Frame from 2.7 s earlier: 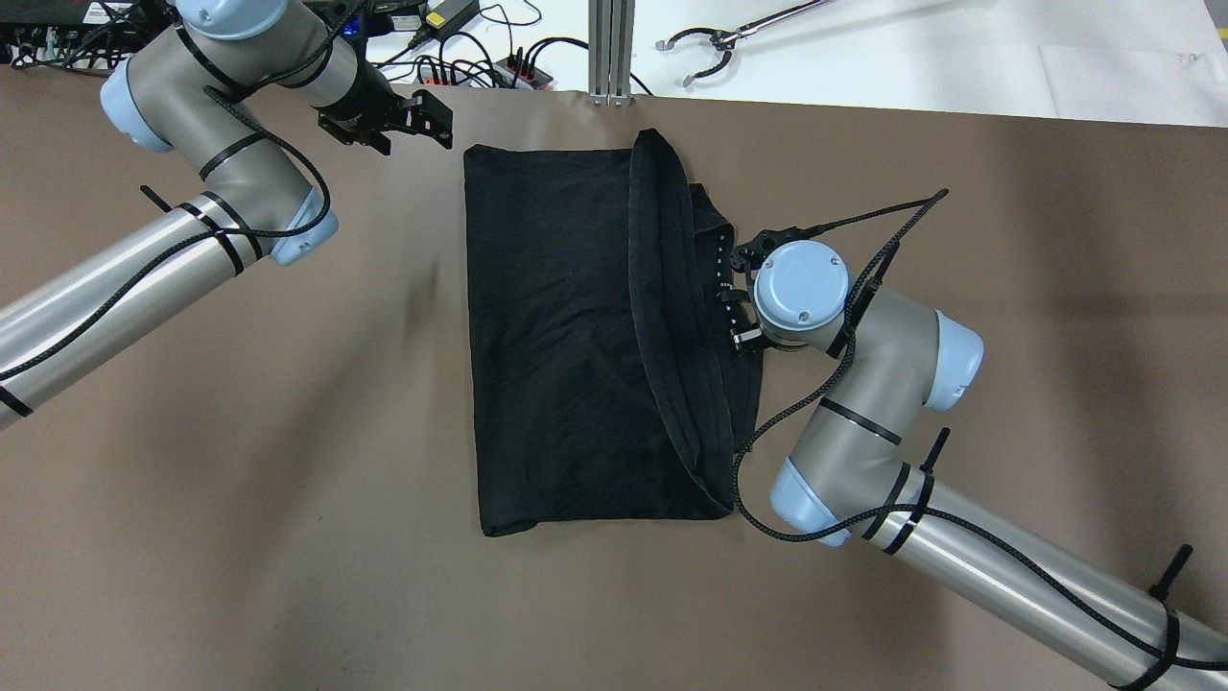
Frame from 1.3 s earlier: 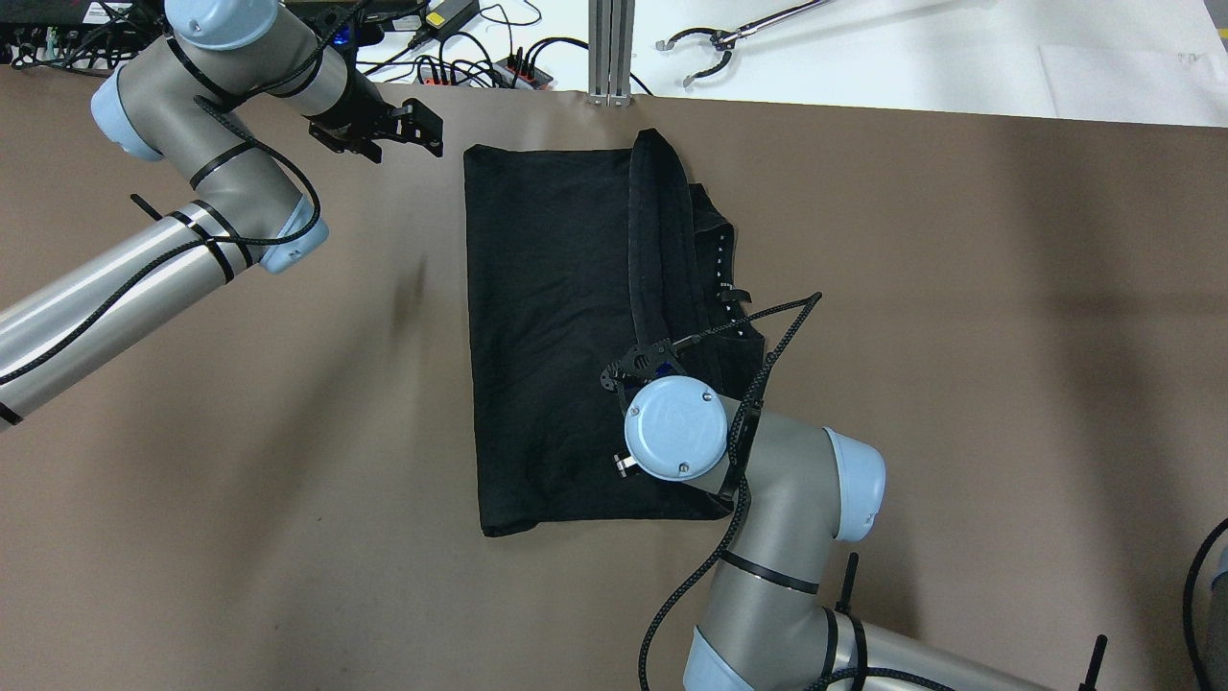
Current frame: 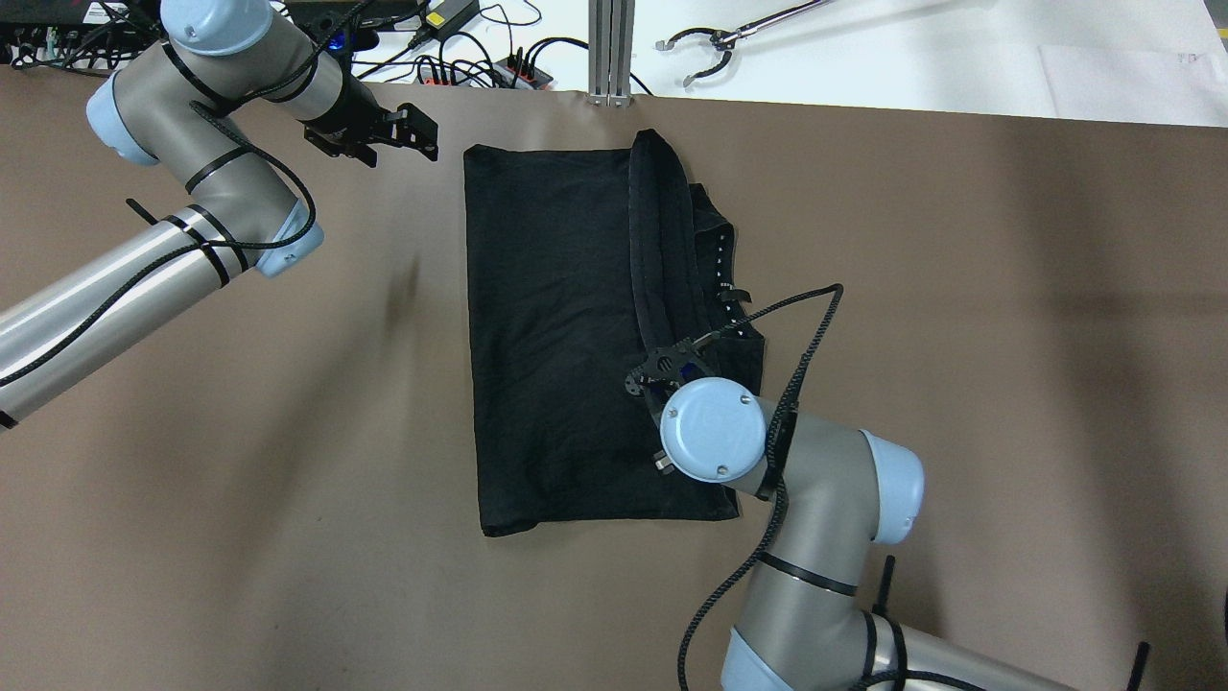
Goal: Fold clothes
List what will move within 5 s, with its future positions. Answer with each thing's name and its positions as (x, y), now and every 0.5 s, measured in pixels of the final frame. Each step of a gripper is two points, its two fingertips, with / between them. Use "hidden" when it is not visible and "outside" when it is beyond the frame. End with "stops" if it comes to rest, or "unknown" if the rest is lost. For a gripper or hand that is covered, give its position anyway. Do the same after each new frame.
black T-shirt: (604, 334) (614, 346) (624, 359) stops
robot's right gripper: (703, 441)/(703, 441) (769, 466)/(771, 465) (738, 456)/(779, 438) (694, 397)/(756, 372) (696, 389)/(753, 362) (714, 370)/(769, 344) (764, 346)/(818, 320) (732, 297)/(790, 273) (682, 264)/(742, 246) (690, 274)/(748, 258) (725, 257)/(783, 241)

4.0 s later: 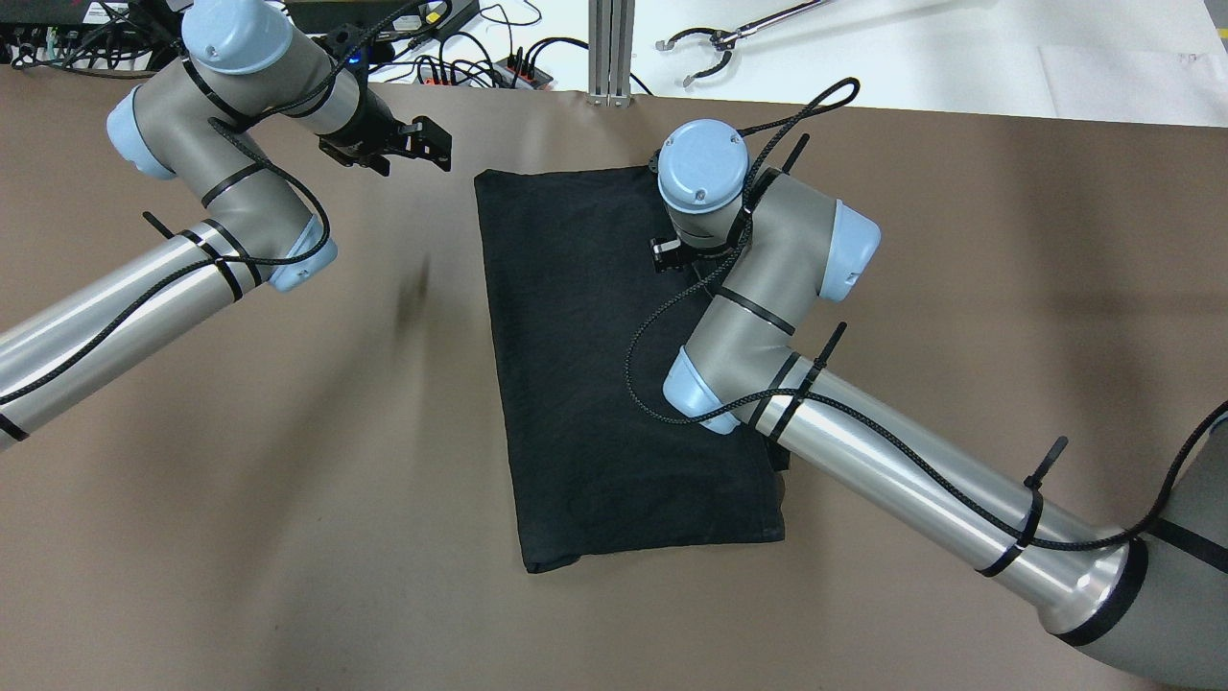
black T-shirt: (627, 361) (627, 363) (627, 364) (627, 365) (627, 365) (627, 365) (627, 365) (626, 364) (610, 360) (579, 356) (574, 355)
robot's left gripper: (391, 171)/(448, 166) (391, 172)/(448, 167) (392, 171)/(448, 167) (398, 177)/(455, 172) (421, 281)/(476, 274) (464, 366)/(520, 354) (488, 384)/(528, 375) (513, 394)/(528, 391) (494, 368)/(494, 368) (453, 354)/(454, 354) (435, 349)/(463, 345)
robot's right gripper: (682, 264)/(743, 246) (690, 274)/(748, 257) (722, 258)/(780, 242) (752, 231)/(811, 215) (739, 238)/(800, 225) (731, 237)/(794, 226) (737, 241)/(799, 229) (739, 243)/(802, 231) (740, 244)/(803, 233) (742, 247)/(804, 236) (736, 250)/(798, 242)

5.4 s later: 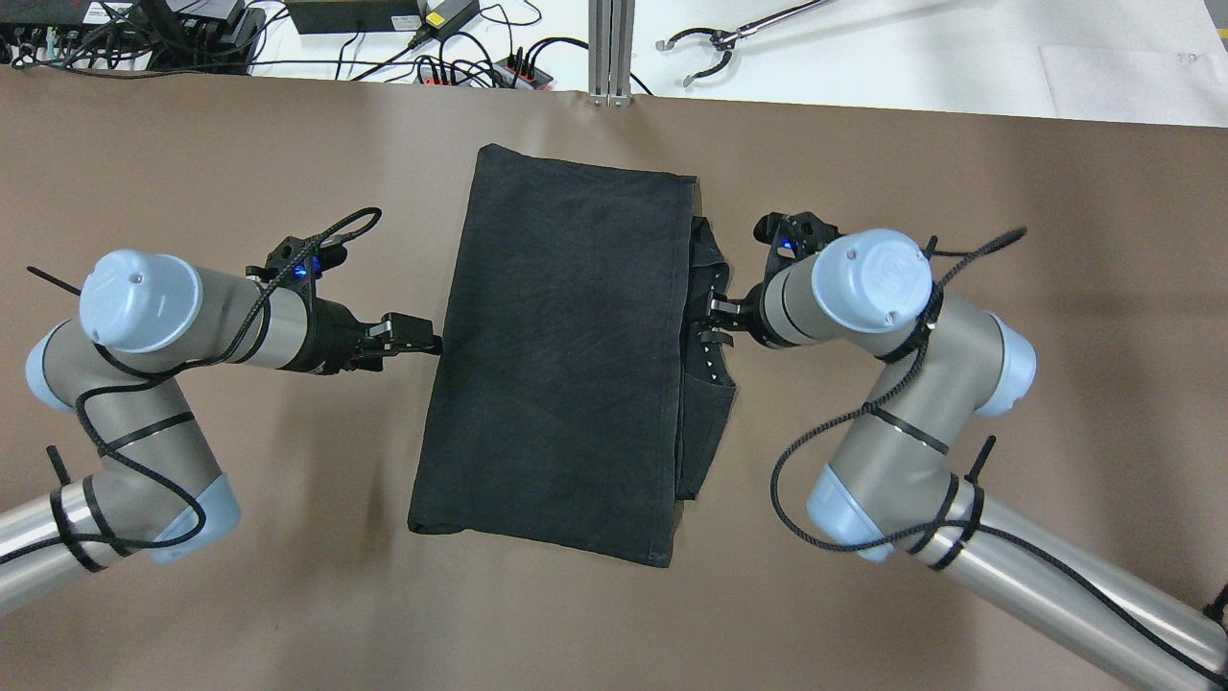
robot's left gripper: (387, 362)/(441, 347) (361, 447)/(415, 421) (384, 518)/(436, 488) (394, 525)/(446, 493) (403, 520)/(453, 486) (410, 515)/(458, 482) (424, 507)/(455, 485) (441, 496)/(443, 495) stops
robot's right gripper: (707, 317)/(769, 329) (679, 392)/(732, 431) (667, 436)/(710, 483) (666, 442)/(709, 488) (666, 441)/(709, 488) (665, 442)/(709, 489) (666, 442)/(709, 489) (671, 446)/(714, 492) (679, 461)/(723, 504) (666, 460)/(709, 502) (658, 459)/(693, 496)

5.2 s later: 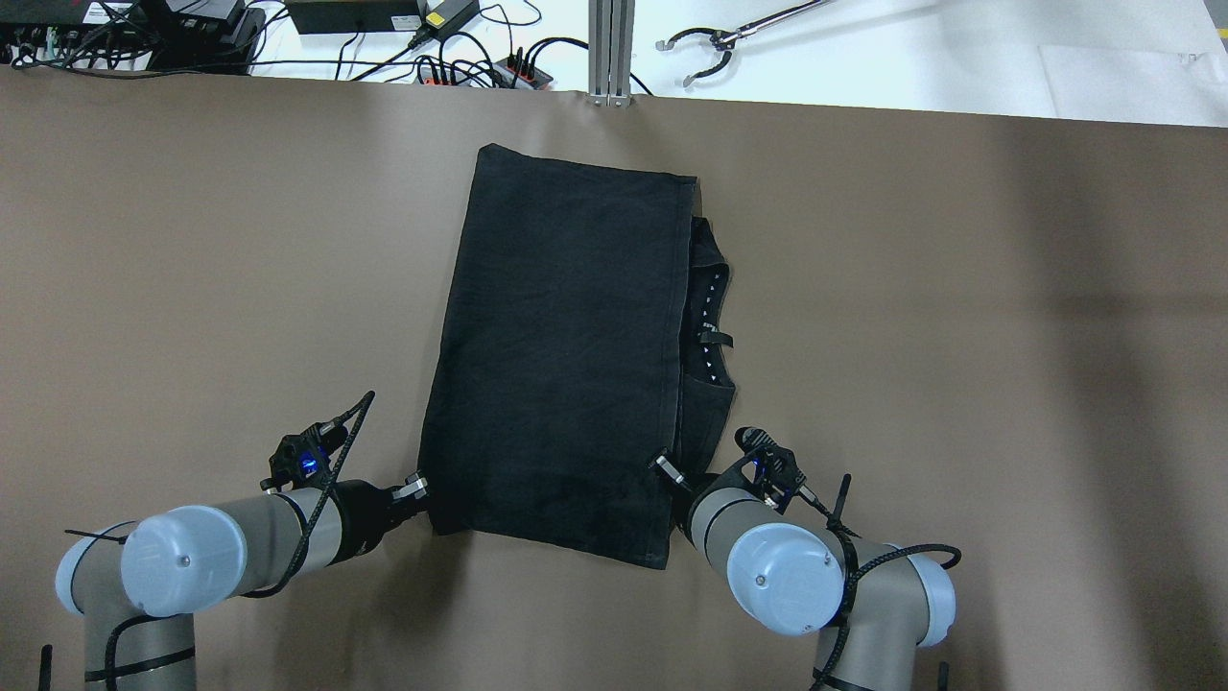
black T-shirt: (574, 355) (574, 355) (576, 354) (578, 354) (583, 424) (587, 441) (591, 396) (594, 384) (597, 376) (597, 369) (597, 365)
metal reacher claw tool: (729, 38) (729, 38) (729, 38) (729, 38) (729, 38) (729, 38) (729, 38) (740, 40) (762, 42) (801, 38) (802, 36)
robot's left gripper: (438, 496)/(440, 495) (440, 496)/(442, 495) (442, 496)/(443, 495) (450, 493)/(451, 492) (431, 538)/(433, 537) (411, 490)/(413, 489) (440, 355)/(442, 354) (460, 282)/(461, 281) (483, 265)/(487, 263) (476, 238)/(514, 222) (447, 236)/(511, 207)
robot's right gripper: (660, 462)/(687, 491) (654, 462)/(678, 488) (653, 465)/(668, 481) (665, 470)/(667, 472) (691, 538)/(693, 540) (709, 554)/(712, 556) (708, 430)/(711, 432) (710, 365)/(712, 366) (698, 337)/(702, 339) (682, 288)/(721, 307) (638, 301)/(697, 334)

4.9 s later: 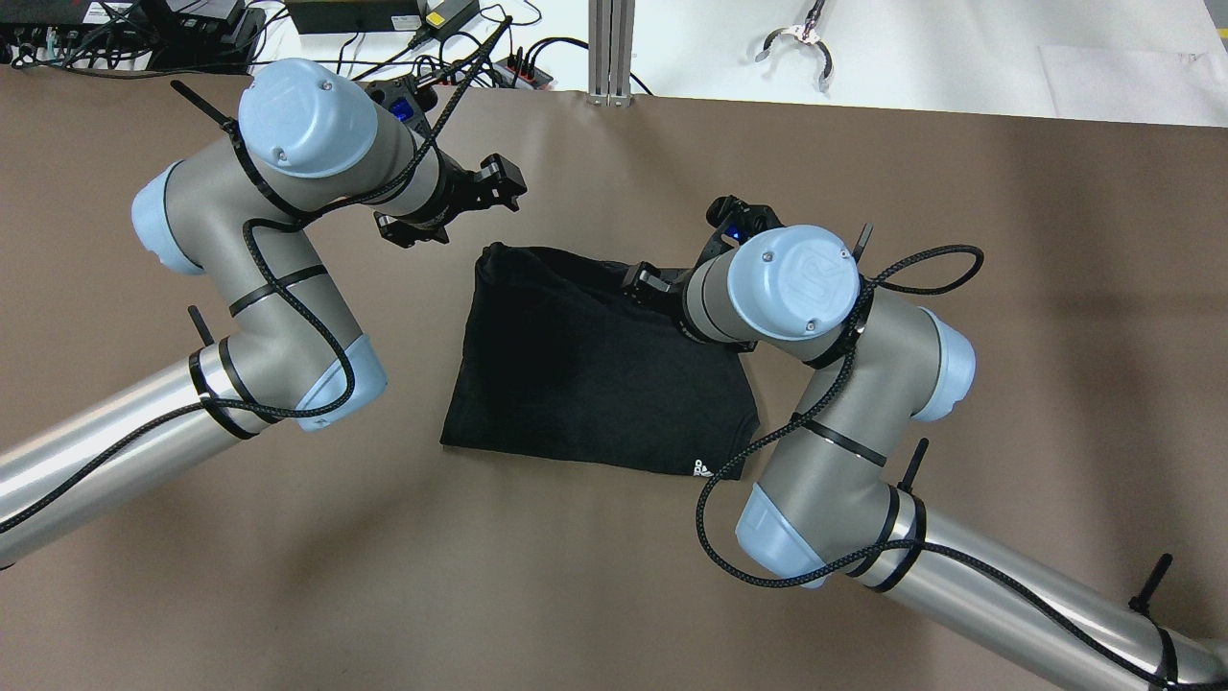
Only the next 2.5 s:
robot's left gripper: (449, 235)/(513, 205) (435, 237)/(498, 208) (350, 216)/(415, 198) (132, 158)/(207, 162) outside outside
robot's right gripper: (642, 296)/(701, 329) (652, 315)/(716, 340) (782, 303)/(849, 314) (1010, 284)/(1088, 271) outside outside

